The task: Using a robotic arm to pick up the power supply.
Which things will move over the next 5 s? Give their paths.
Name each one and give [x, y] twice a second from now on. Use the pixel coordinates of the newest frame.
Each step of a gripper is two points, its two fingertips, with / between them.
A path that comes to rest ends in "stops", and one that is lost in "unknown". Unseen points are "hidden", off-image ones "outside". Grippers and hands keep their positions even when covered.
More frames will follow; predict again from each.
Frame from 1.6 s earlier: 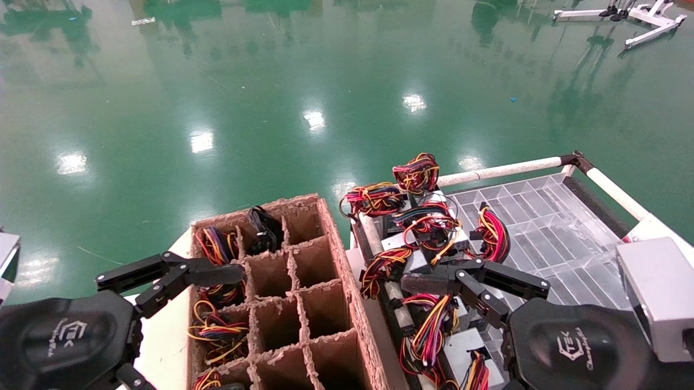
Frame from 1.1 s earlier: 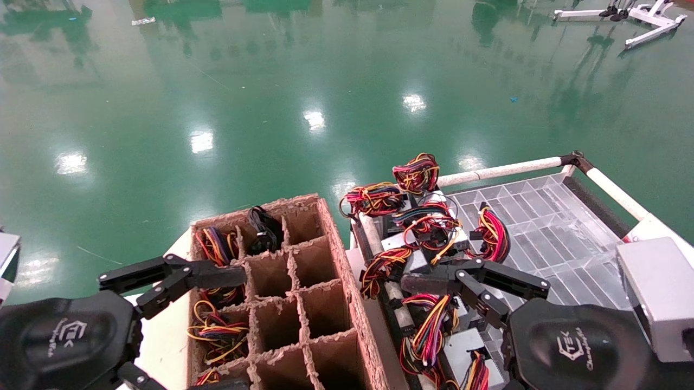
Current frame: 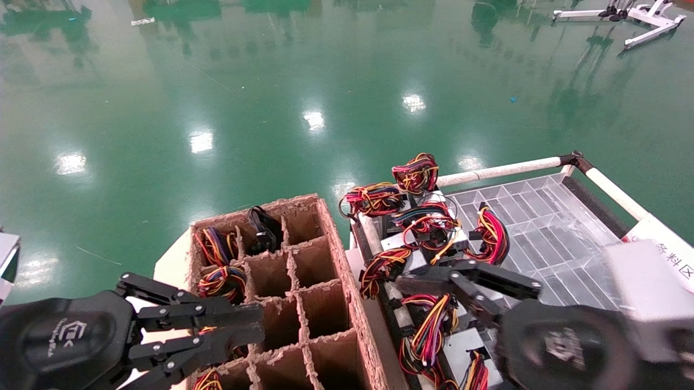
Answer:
grey power supply with black cables: [266, 236] [266, 236] [266, 236] [266, 236] [266, 236] [265, 236] [264, 237] [264, 237] [266, 235] [269, 232] [300, 217]
robot's left gripper: [262, 331]/[261, 305] [262, 320]/[262, 314] [262, 324]/[262, 311] [259, 343]/[258, 295] [248, 371]/[248, 277] [240, 385]/[241, 270] stops
robot's right gripper: [396, 388]/[400, 297] [337, 308]/[353, 254] [282, 277]/[302, 233] [264, 269]/[284, 228] [254, 276]/[274, 237] [254, 266]/[270, 240] [257, 261]/[269, 241] [259, 259]/[266, 248] [262, 248]/[264, 245] [271, 206]/[273, 205] [269, 156]/[271, 155]

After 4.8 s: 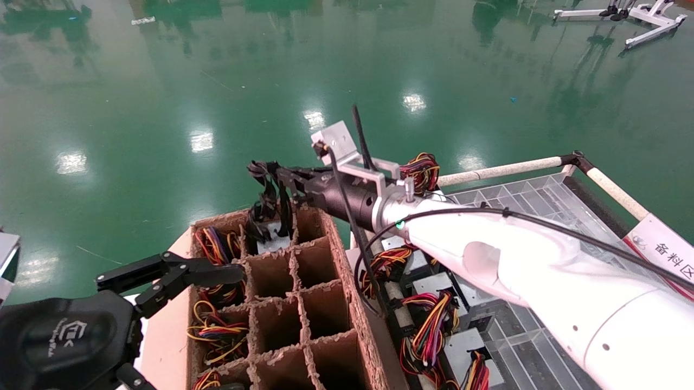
grey power supply with black cables: [271, 230] [344, 199] [416, 168] [496, 166] [551, 230] [573, 279] [546, 306] [522, 326] [513, 332] [522, 334] [522, 332]
robot's right gripper: [273, 178]/[275, 177] [264, 106]/[265, 106] [366, 19]/[368, 18] [522, 50]/[523, 49] [628, 107]/[629, 106] [626, 182]/[627, 182] [587, 230]/[588, 229] [559, 259]/[560, 259] [556, 274]/[556, 273] [592, 283]/[593, 283] [578, 274]/[578, 274]

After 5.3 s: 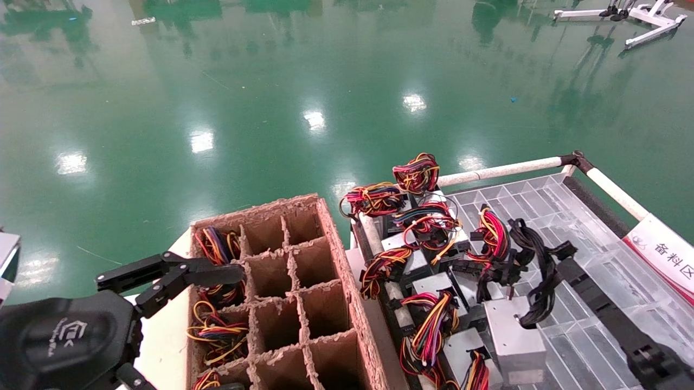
grey power supply with black cables: [515, 327] [517, 330] [518, 332] [519, 335] [532, 356] [539, 359] [541, 360] [539, 359] [517, 341] stops
robot's right gripper: [559, 272]/[559, 272] [554, 280]/[554, 281] [552, 259]/[552, 260] [552, 280]/[552, 281] [581, 309]/[582, 310] [607, 320]/[607, 320] [615, 328]/[615, 328] [594, 311]/[594, 311] [552, 296]/[553, 296] [544, 300]/[545, 301] [559, 311]/[561, 313]

